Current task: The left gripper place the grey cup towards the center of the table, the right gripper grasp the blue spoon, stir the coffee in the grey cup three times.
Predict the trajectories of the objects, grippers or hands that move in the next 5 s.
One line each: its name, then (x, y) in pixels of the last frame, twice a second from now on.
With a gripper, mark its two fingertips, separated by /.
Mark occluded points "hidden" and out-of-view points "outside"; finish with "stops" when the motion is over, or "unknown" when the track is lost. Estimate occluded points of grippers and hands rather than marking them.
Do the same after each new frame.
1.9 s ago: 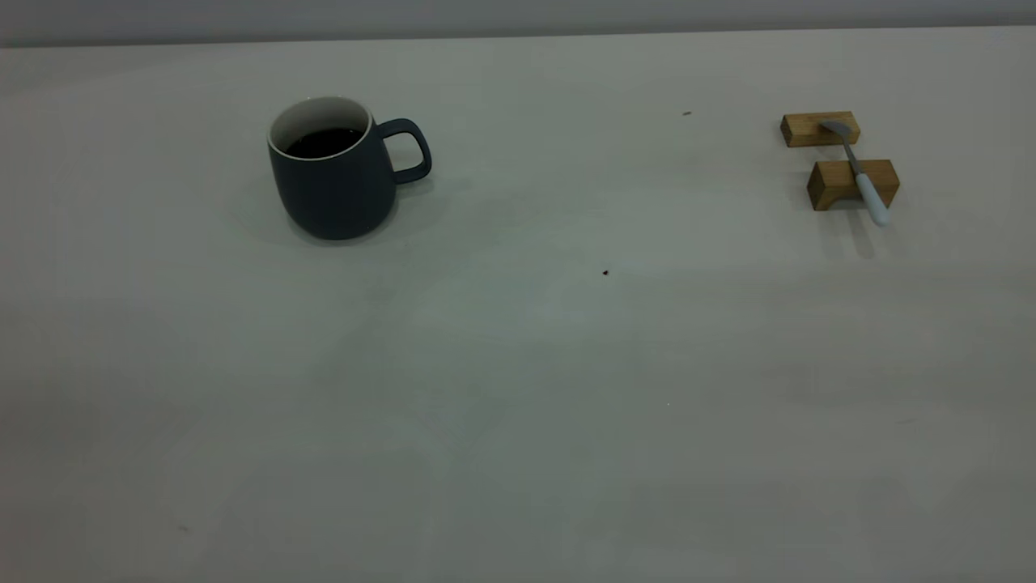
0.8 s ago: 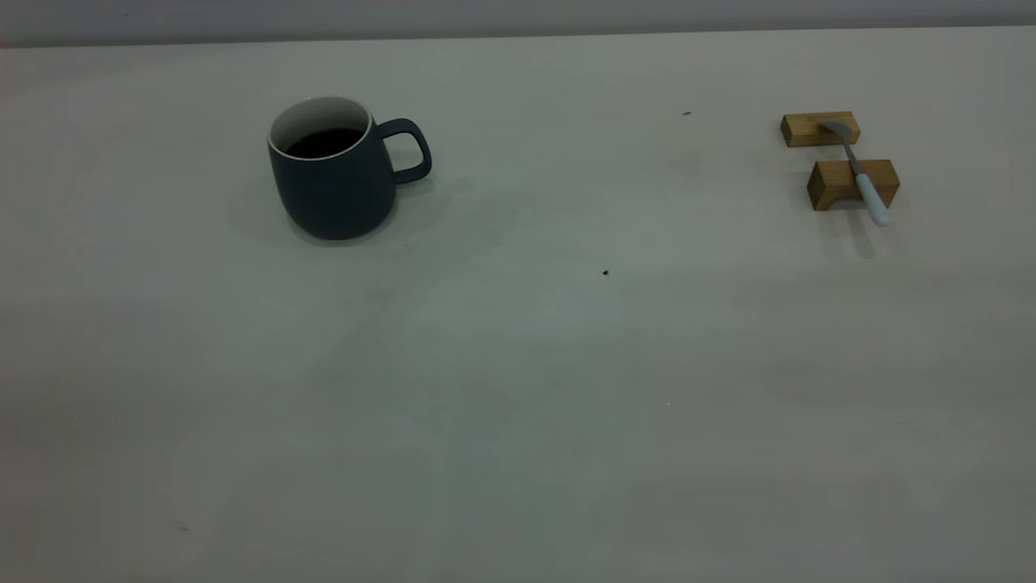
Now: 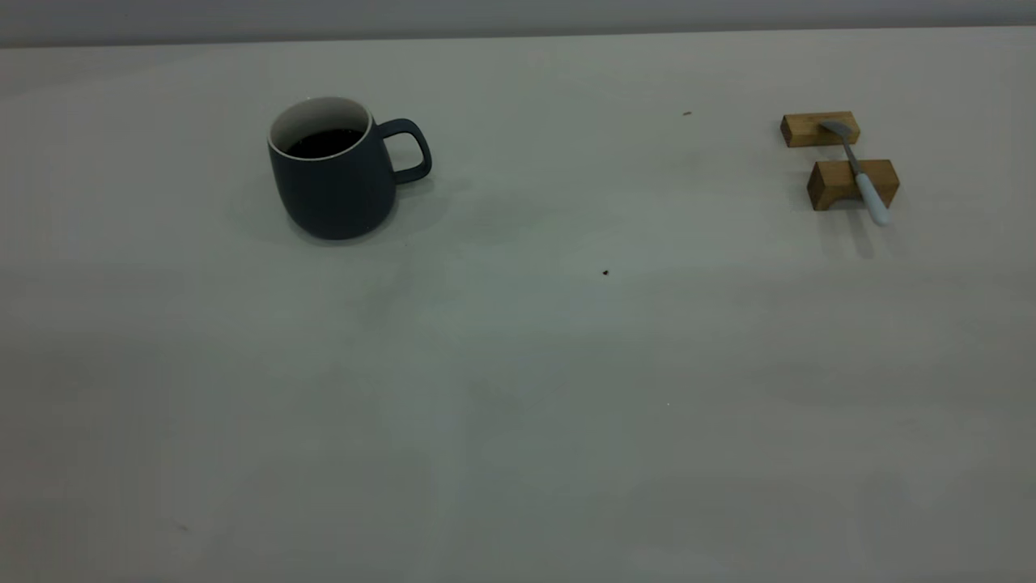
dark grey cup of coffee: (340, 167) (340, 167) (340, 167) (340, 167) (346, 166) (371, 161) (439, 163) (527, 173) (588, 178) (607, 178) (607, 178)
robot's left gripper: outside outside outside/(13, 46) (99, 83)/(135, 120) (222, 140)/(222, 192) (292, 137)/(288, 190) (374, 128)/(368, 183) (464, 129)/(460, 187) (533, 146)/(532, 205) (519, 100)/(524, 157) outside

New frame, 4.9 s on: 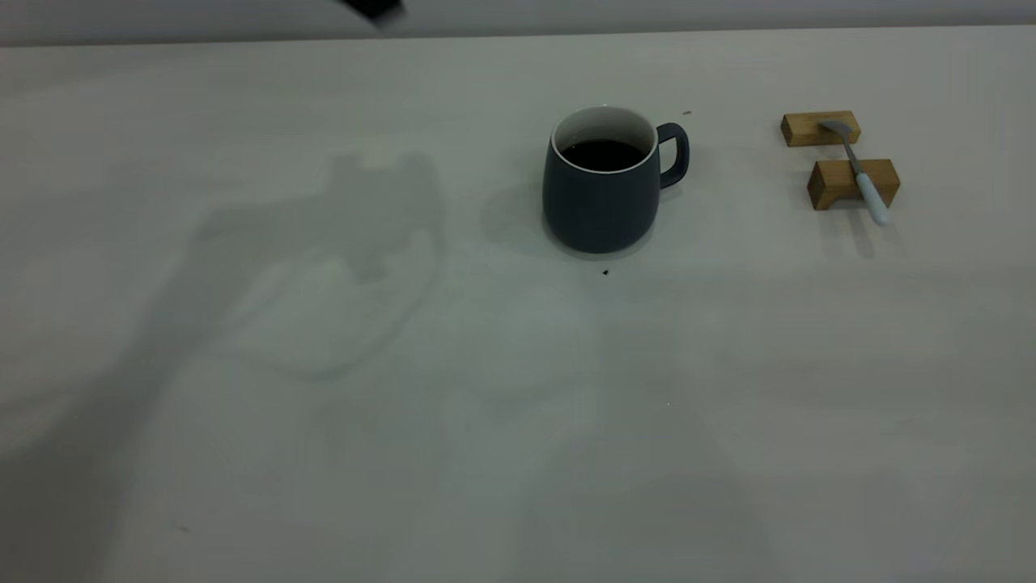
robot's right gripper: outside outside outside outside outside outside outside outside outside outside/(1030, 12) (890, 88)/(963, 97)

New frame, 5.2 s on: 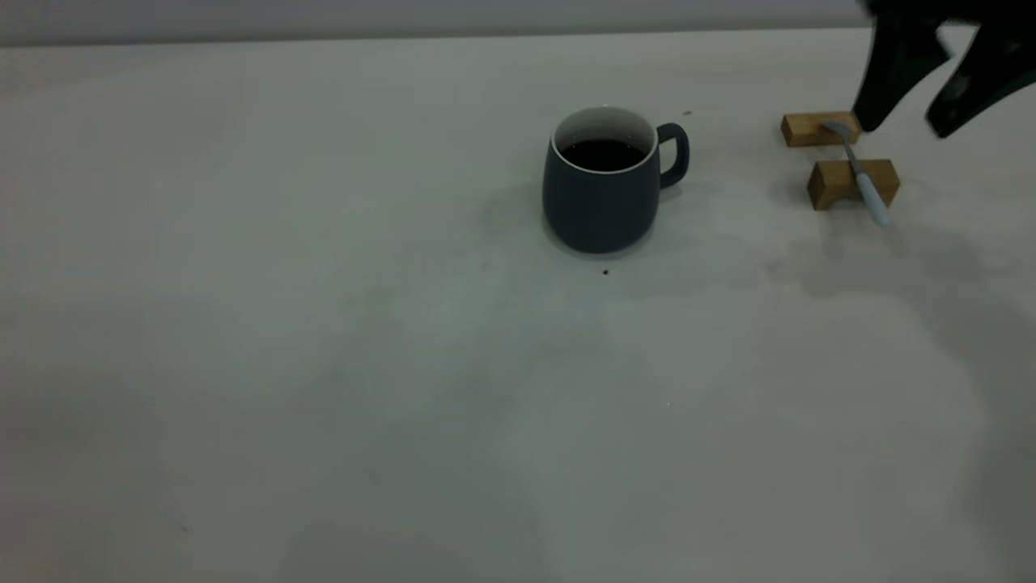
blue-handled spoon: (858, 172) (858, 172) (858, 172) (858, 172) (850, 172) (836, 70) (673, 3) hidden (581, 3) (596, 32) (608, 71)
robot's right gripper: (860, 124)/(931, 127) (845, 177)/(912, 171) (829, 207)/(893, 200) (826, 235)/(888, 227) (849, 233)/(869, 230) (862, 110)/(876, 108) (604, 12)/(616, 25) outside outside outside outside

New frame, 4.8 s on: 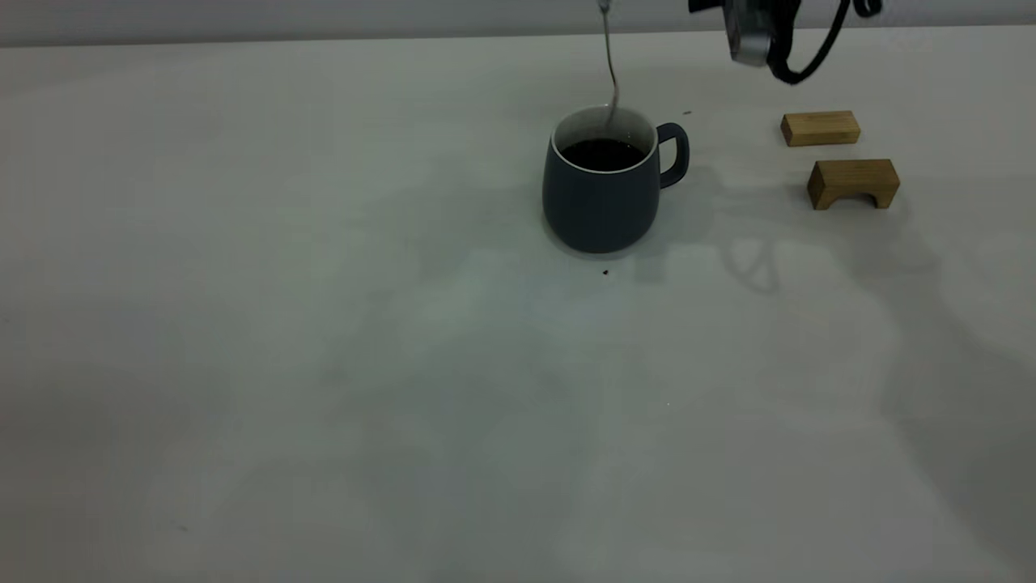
blue-handled spoon: (609, 58) (607, 98) (612, 108) (617, 119) (586, 120) (599, 108) (609, 139) (581, 92) (609, 86) (608, 126) (581, 162)
robot's right gripper: outside (562, 46)/(561, 55) (517, 75)/(516, 84) (564, 51)/(562, 60) (551, 80)/(552, 91) (547, 33)/(546, 43) (563, 89)/(564, 100) (541, 30)/(539, 40) (570, 24)/(568, 34) (572, 60)/(569, 76) (575, 2)/(585, 73)

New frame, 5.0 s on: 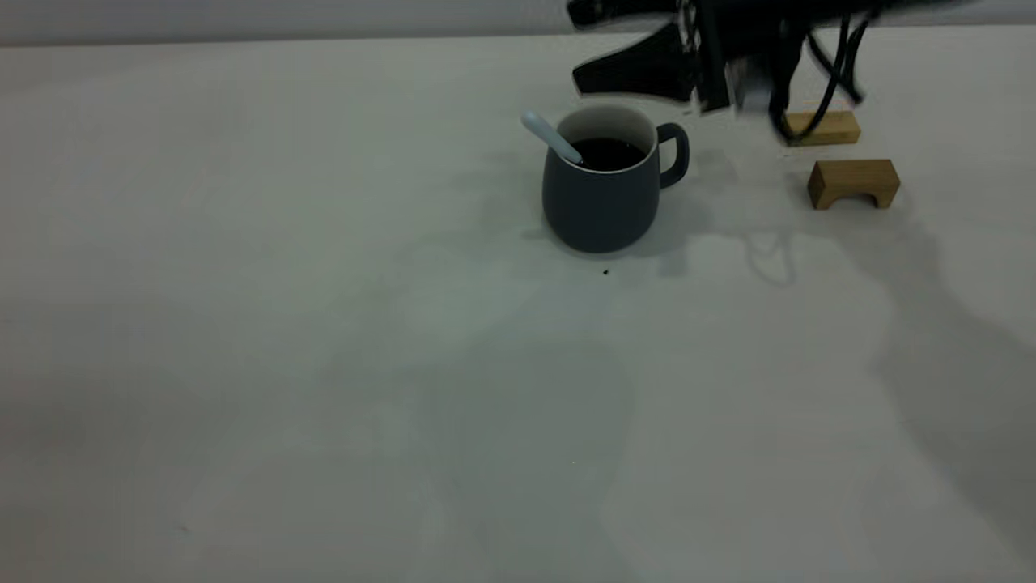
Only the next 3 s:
robot's right gripper: (575, 16)/(581, 83) outside outside outside outside outside outside

